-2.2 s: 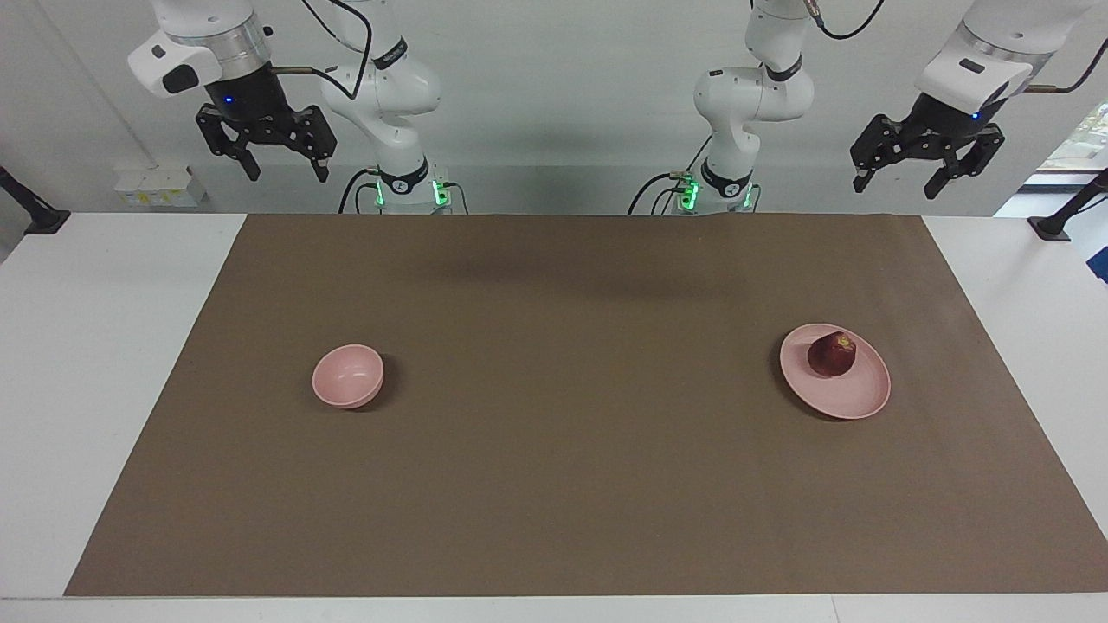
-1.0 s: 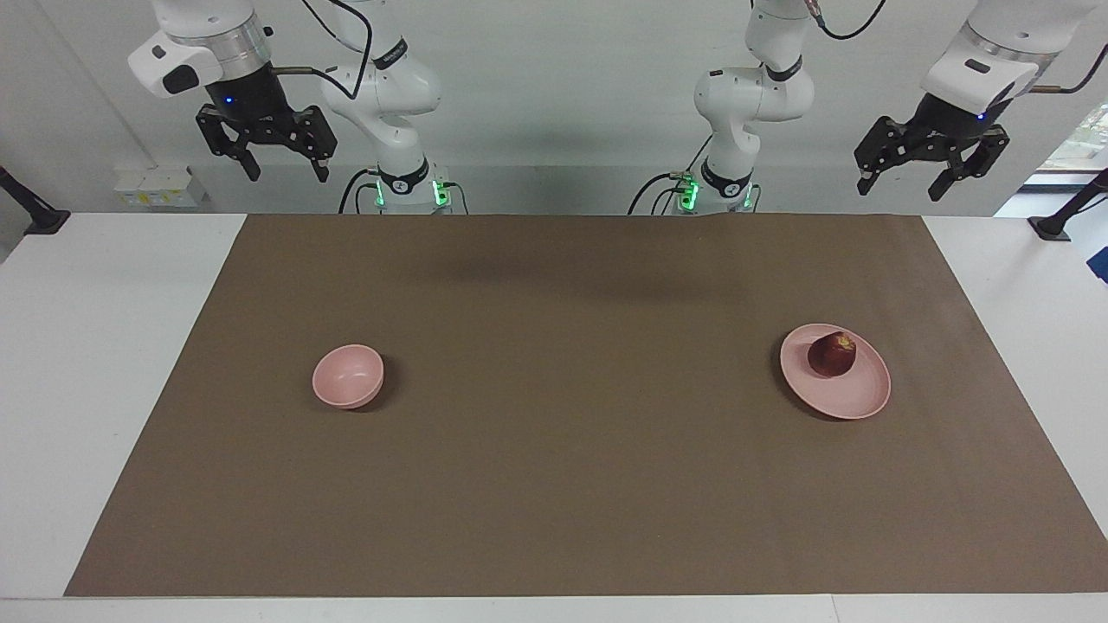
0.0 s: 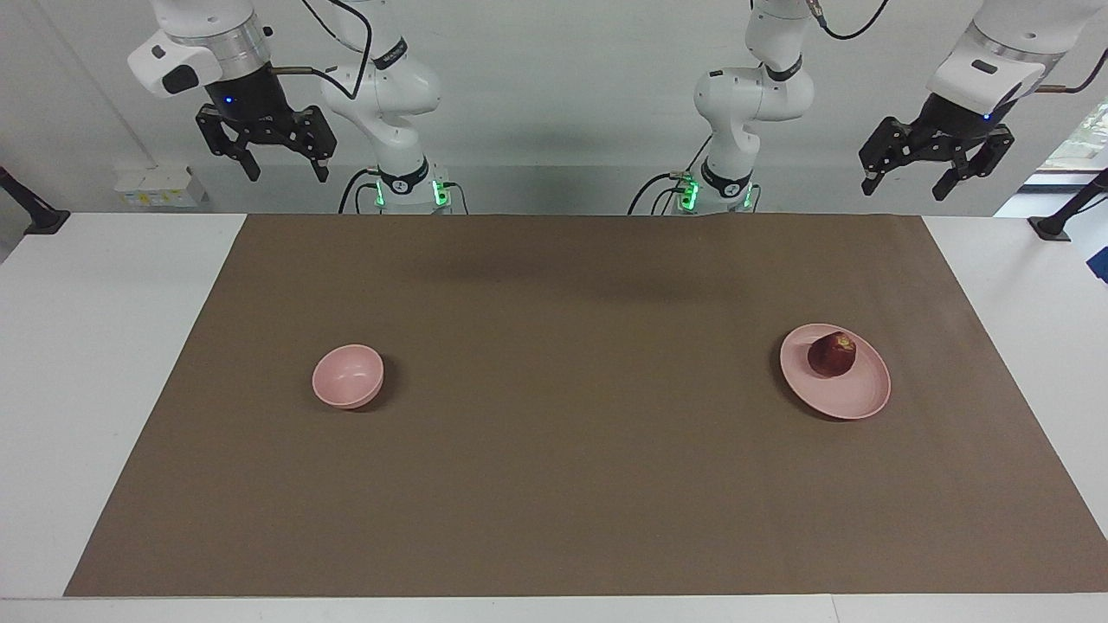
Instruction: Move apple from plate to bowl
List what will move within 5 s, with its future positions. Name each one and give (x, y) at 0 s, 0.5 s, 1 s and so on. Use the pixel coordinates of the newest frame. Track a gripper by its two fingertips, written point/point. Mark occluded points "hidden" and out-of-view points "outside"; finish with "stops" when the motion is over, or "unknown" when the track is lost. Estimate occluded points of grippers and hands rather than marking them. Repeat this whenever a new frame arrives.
red apple: (831, 355) (831, 355) (831, 355) (831, 355) (831, 355) (831, 355) (831, 355) (832, 355) (831, 357) (804, 356) (759, 351)
robot's left gripper: (869, 190)/(935, 195) (877, 190)/(943, 194) (874, 189)/(939, 193) (875, 198)/(939, 202) (863, 269)/(921, 270) (837, 310)/(891, 312) (816, 335)/(864, 337) (817, 352)/(863, 353) (816, 356)/(849, 357) (813, 353)/(846, 355) (750, 346)/(773, 353)

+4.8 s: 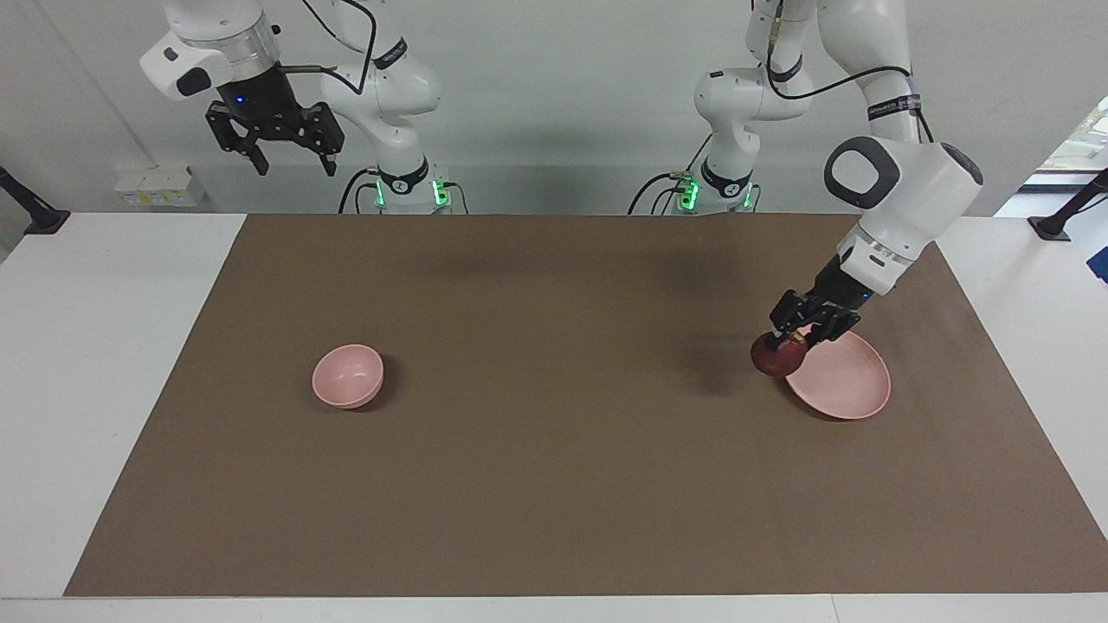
red apple: (777, 353) (717, 344) (659, 320) (619, 282) (602, 267) (601, 265) (602, 265) (604, 266) (600, 269) (568, 283) (485, 305)
robot's left gripper: (770, 348)/(797, 354) (720, 336)/(731, 348) (660, 307)/(670, 326) (617, 262)/(626, 289) (602, 247)/(611, 277) (601, 248)/(610, 277) (603, 247)/(612, 276) (601, 246)/(610, 276) (601, 248)/(611, 277) (606, 240)/(620, 281) (619, 257)/(637, 295)
robot's right gripper: (266, 170)/(329, 171) (291, 166)/(352, 162) (358, 195)/(409, 195) (424, 223)/(458, 234) (500, 254)/(517, 278) (568, 262)/(584, 292) (580, 255)/(598, 285) (591, 250)/(611, 278) (595, 256)/(610, 278) (558, 275)/(571, 297) (477, 298)/(500, 313)

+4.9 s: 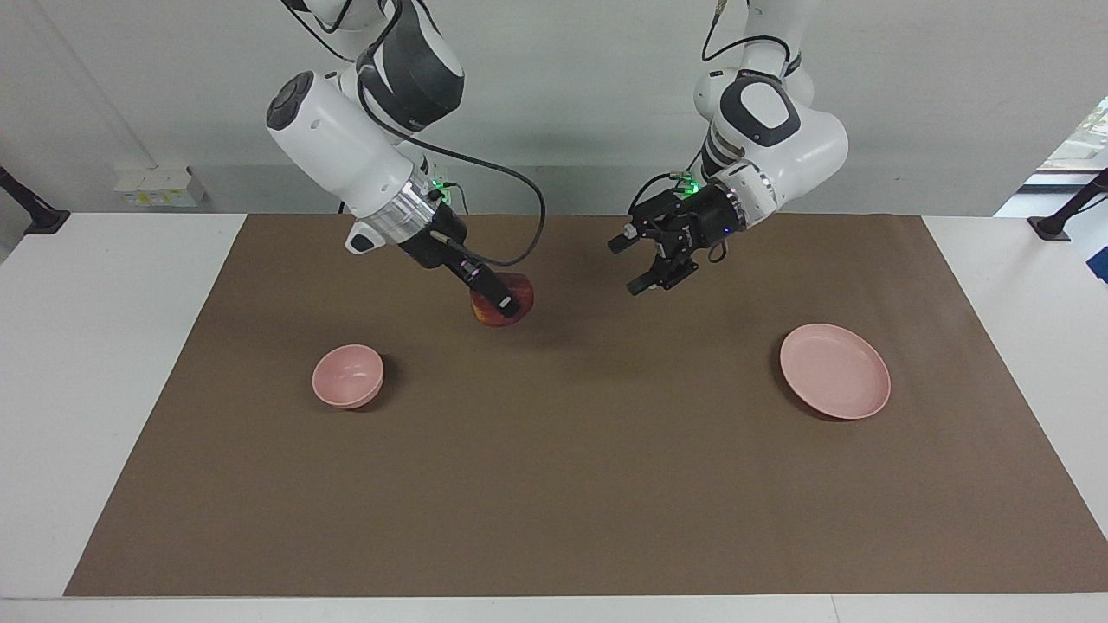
red apple: (502, 299) (393, 337) (328, 382) (332, 396) (342, 384) (345, 375) (347, 374) (348, 382) (352, 379) stops
robot's left gripper: (614, 251)/(630, 290) (626, 276)/(658, 311) (683, 313)/(724, 339) (715, 326)/(762, 349) (715, 326)/(762, 349) (715, 325)/(763, 347) (776, 331)/(827, 348) (847, 300)/(907, 314) (889, 212)/(956, 225) (879, 195)/(941, 198) (864, 182)/(926, 185)
robot's right gripper: (492, 293)/(512, 310) (371, 332)/(407, 338) (297, 384)/(339, 384) (317, 403)/(358, 402) (326, 381)/(364, 380) (327, 373)/(365, 373) (332, 370)/(369, 370) (326, 371)/(372, 370) (317, 370)/(367, 370) (292, 318)/(348, 319) (262, 224)/(323, 226)

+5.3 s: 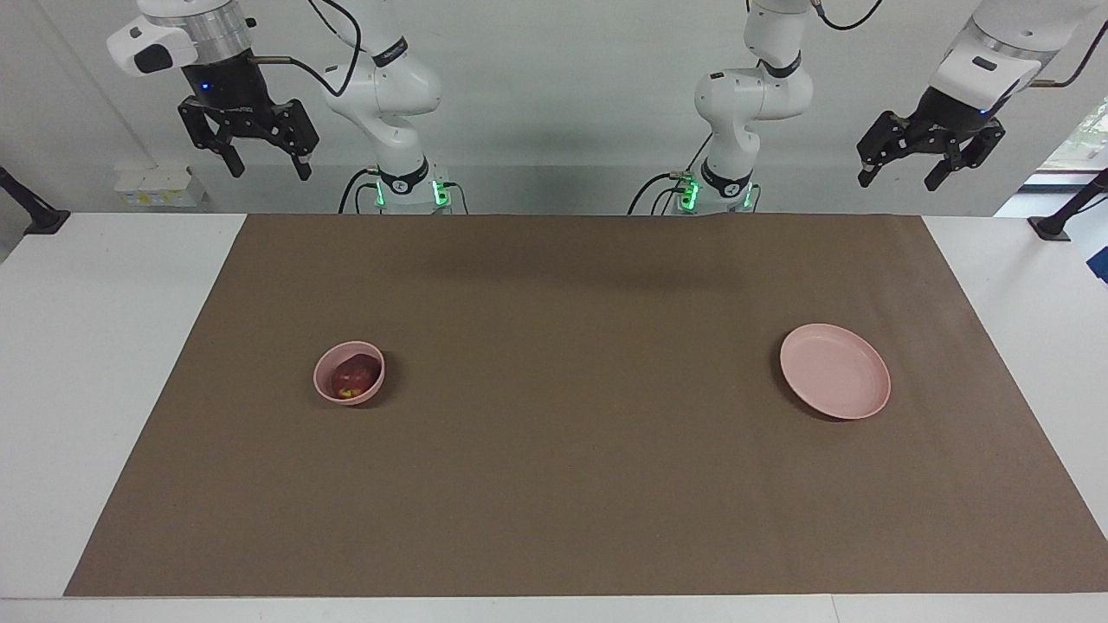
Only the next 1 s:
robot's right gripper: (242, 174)/(305, 177) (230, 186)/(292, 190) (223, 188)/(288, 192)

